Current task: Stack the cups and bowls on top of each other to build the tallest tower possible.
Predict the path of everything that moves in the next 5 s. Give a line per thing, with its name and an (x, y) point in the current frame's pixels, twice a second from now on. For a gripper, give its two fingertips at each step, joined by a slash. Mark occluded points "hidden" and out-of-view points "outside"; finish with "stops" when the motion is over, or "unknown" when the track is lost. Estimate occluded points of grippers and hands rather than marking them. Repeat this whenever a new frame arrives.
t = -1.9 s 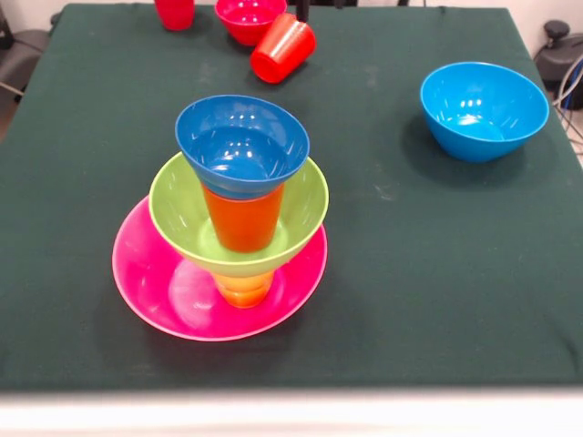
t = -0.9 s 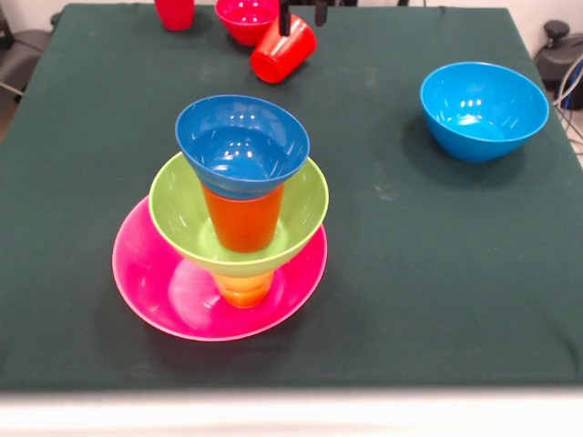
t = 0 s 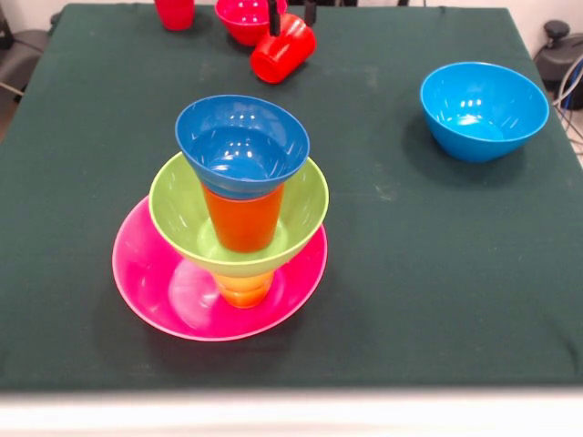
red plastic cup: (283, 48) (284, 47) (285, 46) (287, 48) (287, 49) (283, 49) (275, 52) (271, 59) (273, 61) (269, 55) (264, 50)
black robot gripper: (275, 34)/(310, 24) (278, 28)/(312, 17) (281, 26)/(314, 14) (285, 27)/(318, 16) (287, 28)/(318, 18) (285, 25)/(309, 17) (283, 23)/(294, 20) (276, 25)/(287, 23) (274, 14)/(285, 13) outside outside

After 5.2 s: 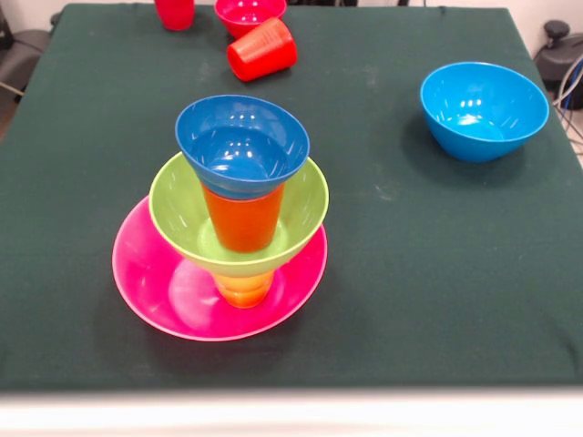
black robot gripper: outside (285, 2)/(295, 0) (281, 13)/(314, 3) (284, 18)/(317, 8) (284, 21)/(316, 11) (275, 20)/(306, 11) (263, 14)/(294, 8) (270, 18)/(299, 14) (270, 21)/(299, 19) (265, 27)/(295, 24) (257, 29)/(288, 28)

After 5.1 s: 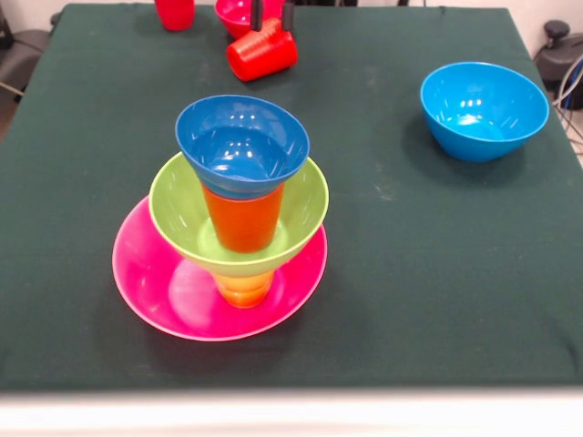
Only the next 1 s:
black robot gripper: (256, 29)/(287, 28) (242, 30)/(274, 32) (240, 32)/(271, 34)

